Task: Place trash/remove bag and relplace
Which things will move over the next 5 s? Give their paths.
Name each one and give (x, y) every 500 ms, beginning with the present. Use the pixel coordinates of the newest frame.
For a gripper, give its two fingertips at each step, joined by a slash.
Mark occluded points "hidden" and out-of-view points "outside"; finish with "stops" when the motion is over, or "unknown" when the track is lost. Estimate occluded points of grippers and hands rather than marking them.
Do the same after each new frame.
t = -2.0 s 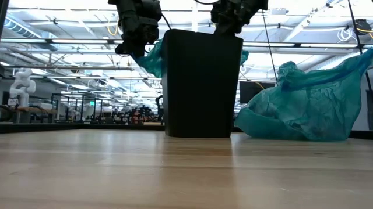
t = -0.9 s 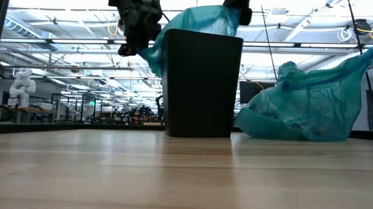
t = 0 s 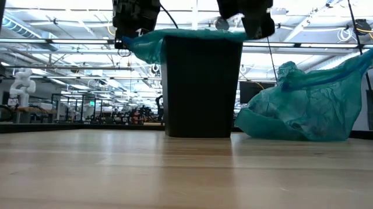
black trash bin: (200, 82) (200, 82) (199, 82) (201, 82) (205, 81) (212, 79) (217, 78) stops
empty teal bin liner: (194, 64) (194, 63) (194, 62) (195, 62) (198, 62) (205, 59) (208, 51) (212, 53) stops
robot's left gripper: (131, 49)/(131, 48) (129, 54)/(129, 53) (133, 54)/(133, 53) (133, 54)/(133, 53) (133, 54)/(133, 53) (136, 51)/(137, 50) (147, 48)/(147, 47) (146, 50)/(146, 49) (147, 49)/(148, 48) (148, 50)/(148, 49) (153, 48)/(153, 48)
robot's right gripper: (250, 35)/(250, 35) (243, 54)/(243, 54) (206, 8)/(206, 8) (187, 29)/(187, 29) (179, 16)/(179, 16) (210, 45)/(210, 46) outside (226, 3)/(226, 3) (222, 12)/(222, 12) outside outside

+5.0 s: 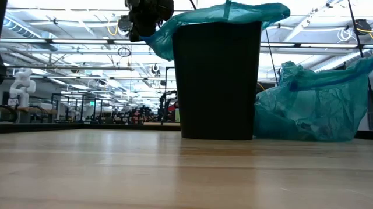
black trash bin: (217, 78) (217, 78) (217, 78) (217, 78) (217, 78) (217, 78) (217, 78) (217, 78) (211, 78) (204, 79) (201, 80)
empty teal bin liner: (214, 55) (215, 53) (215, 54) (214, 55) (214, 55) (215, 55) (214, 55) (212, 56) (211, 59) (207, 61) (204, 60)
robot's left gripper: (153, 48)/(153, 48) (161, 48)/(162, 45) (156, 36)/(159, 30) (160, 30)/(163, 24) (169, 31)/(171, 25) (176, 42)/(177, 36) (174, 46)/(175, 41) (177, 45)/(177, 45) (177, 70)/(177, 70) (174, 65)/(174, 65) (173, 53)/(174, 50)
robot's right gripper: outside outside outside/(247, 2) (254, 9)/(259, 14) (243, 13)/(248, 18) (245, 25)/(250, 30) (252, 40)/(252, 40) (257, 35)/(257, 35) (263, 68)/(263, 68) (253, 65)/(253, 65) (250, 48)/(253, 51)

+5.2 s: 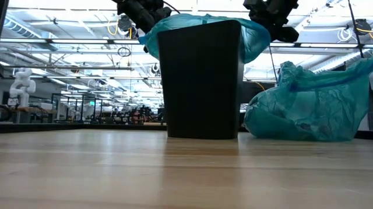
black trash bin: (201, 80) (201, 80) (201, 80) (201, 80) (203, 79) (208, 78) stops
robot's left gripper: (173, 52)/(176, 48) (180, 44)/(182, 38) (176, 51)/(178, 47) (180, 60)/(180, 60) (176, 79)/(176, 79) (173, 60)/(174, 59) (171, 66)/(171, 65) (162, 54)/(162, 53) (157, 29)/(156, 27) (161, 24)/(159, 22) (162, 16)/(160, 13)
robot's right gripper: (249, 48)/(255, 52) (249, 48)/(255, 53) (249, 49)/(255, 53) (249, 48)/(255, 53) (249, 48)/(255, 53) (249, 49)/(255, 53) (248, 48)/(255, 53) (252, 27)/(257, 33) (242, 8)/(246, 18) (238, 10)/(240, 20) (242, 9)/(242, 19)

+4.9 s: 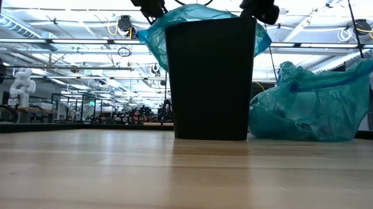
empty teal bin liner: (206, 57) (207, 56) (207, 57) (208, 57) (210, 56) (212, 56) (212, 57) (212, 57) (211, 56) (211, 57) (214, 62)
robot's left gripper: (162, 17)/(160, 14) (159, 8)/(158, 4) (161, 11)/(160, 8) (162, 13)/(161, 10) (162, 13)/(160, 9) (157, 28)/(156, 28) (155, 21)/(155, 21) (165, 11)/(165, 11) (162, 21)/(161, 17) (149, 33)/(148, 31) (155, 56)/(155, 56)
robot's right gripper: (240, 8)/(240, 18) (254, 18)/(252, 26) (244, 13)/(240, 19) (247, 20)/(244, 28) (260, 13)/(259, 15) (264, 30)/(264, 30) (261, 32)/(261, 32) (259, 30)/(259, 30) (257, 29)/(257, 29) (254, 27)/(254, 27) (261, 48)/(261, 48)

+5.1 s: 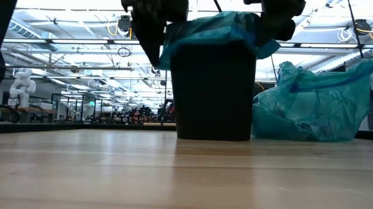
black trash bin: (214, 77) (214, 77) (214, 77) (214, 77) (214, 77) (214, 77) (225, 76) (228, 74) (227, 72) (230, 71) (230, 71)
empty teal bin liner: (215, 63) (215, 61) (215, 61) (216, 61) (216, 62) (216, 62) (226, 61) (229, 60) (228, 58) (230, 56) (230, 55)
robot's left gripper: (155, 63)/(155, 63) (156, 52)/(155, 52) (158, 44)/(158, 39) (151, 30)/(150, 21) (163, 18)/(165, 12) (166, 39)/(167, 34) (164, 48)/(165, 45) (165, 51)/(166, 47) (162, 53)/(163, 49) stops
robot's right gripper: (258, 47)/(258, 47) (257, 46)/(257, 46) (259, 30)/(260, 33) outside/(278, 7) (259, 26)/(263, 31) (249, 43)/(252, 47) (244, 57)/(244, 57) (239, 52)/(240, 53) (221, 51)/(221, 51) (239, 65)/(239, 65) (246, 71)/(247, 71)

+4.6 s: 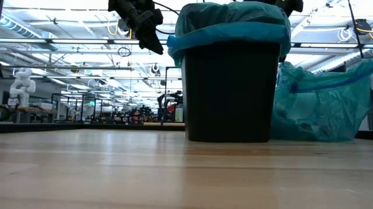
robot's left gripper: (161, 53)/(162, 50) (161, 53)/(162, 50) (160, 54)/(160, 51) (154, 60)/(155, 58) (149, 38)/(150, 34) (138, 20)/(133, 11) (127, 49)/(126, 40) (108, 80)/(109, 74) (105, 86)/(105, 80) (105, 81)/(104, 76) (102, 85)/(100, 80)
robot's right gripper: (241, 67)/(241, 67) (246, 70)/(246, 71) (243, 60)/(249, 65) (254, 33)/(258, 40) (280, 27)/(281, 34) (282, 30)/(281, 40) (279, 37)/(277, 46) (283, 30)/(277, 41) (283, 42)/(278, 52) (291, 45)/(286, 55) (291, 53)/(286, 61)

